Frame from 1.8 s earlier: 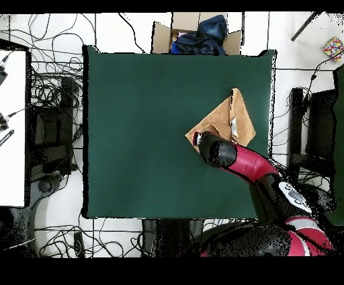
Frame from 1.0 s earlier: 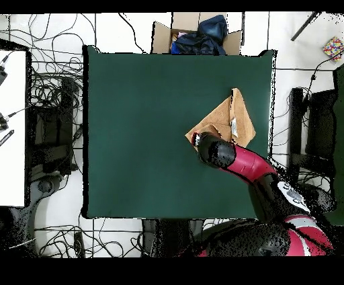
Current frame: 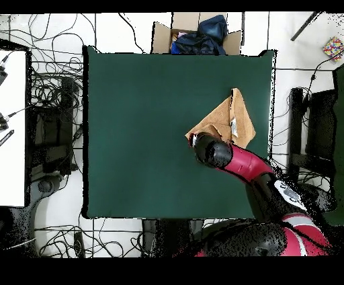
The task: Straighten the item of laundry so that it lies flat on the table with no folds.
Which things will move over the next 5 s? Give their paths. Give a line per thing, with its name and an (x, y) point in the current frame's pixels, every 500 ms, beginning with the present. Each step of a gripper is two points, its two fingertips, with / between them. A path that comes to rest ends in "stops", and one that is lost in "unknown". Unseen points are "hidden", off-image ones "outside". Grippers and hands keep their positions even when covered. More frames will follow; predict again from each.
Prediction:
gripper: (192, 136)/(201, 136) (191, 134)/(200, 135) (189, 134)/(198, 135) (189, 134)/(198, 135) (195, 132)/(196, 132) (195, 132)/(195, 132) (199, 131)/(199, 131) (216, 134)/(216, 134) (228, 133)/(228, 133) (242, 139)/(242, 139) (242, 149)/(242, 149)

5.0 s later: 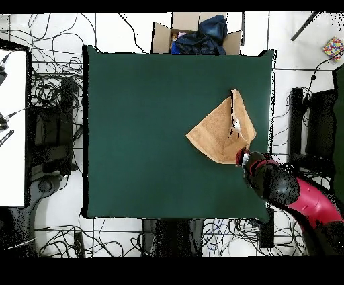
gripper: (242, 149)/(242, 149) (234, 152)/(234, 152) (232, 156)/(232, 156) (233, 162)/(233, 162) (231, 164)/(231, 164) (228, 163)/(228, 163) (233, 161)/(233, 161) (245, 164)/(245, 164) (246, 162)/(246, 162) (239, 163)/(242, 163) (235, 162)/(244, 163)

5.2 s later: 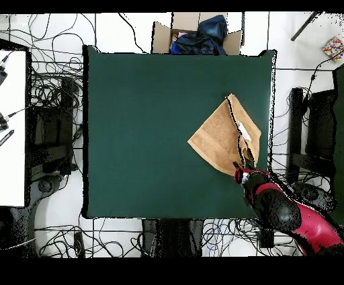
gripper: (235, 162)/(244, 163) (243, 161)/(253, 162) (251, 149)/(262, 150) (242, 126)/(254, 126) (235, 106)/(246, 105) (224, 106)/(234, 106) (214, 113)/(224, 113) (208, 118)/(217, 118) (209, 123)/(218, 123) (215, 118)/(224, 119) (224, 112)/(233, 113)

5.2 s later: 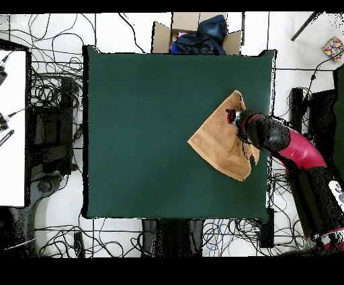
gripper: (227, 110)/(236, 110) (229, 108)/(238, 109) (230, 108)/(239, 109) (239, 109)/(248, 110) (259, 104)/(268, 104) (265, 101)/(274, 101) (264, 108)/(274, 107) (255, 119)/(266, 118) (242, 126)/(253, 124) (233, 125)/(244, 123) (219, 128)/(229, 127)

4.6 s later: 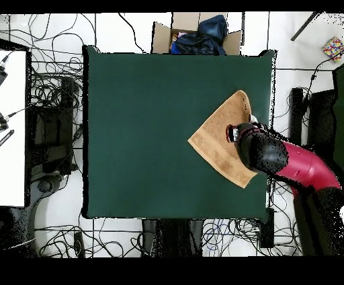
gripper: (227, 125)/(238, 123) (214, 131)/(224, 131) (207, 137)/(217, 137) (201, 142)/(210, 142) (188, 139)/(197, 140) (182, 136)/(191, 138) (181, 138)/(189, 140) (179, 140)/(188, 141) (180, 139)/(189, 140) (182, 138)/(189, 140) (192, 135)/(192, 135)

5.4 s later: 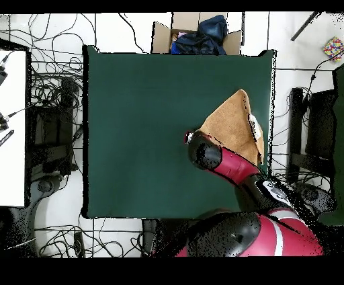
gripper: (195, 132)/(195, 132) (198, 137)/(198, 137) (195, 151)/(195, 151) (190, 155)/(201, 157) (198, 144)/(208, 145) (202, 132)/(211, 134) (198, 135)/(207, 136) (195, 136)/(203, 137) (196, 135)/(201, 136) stops

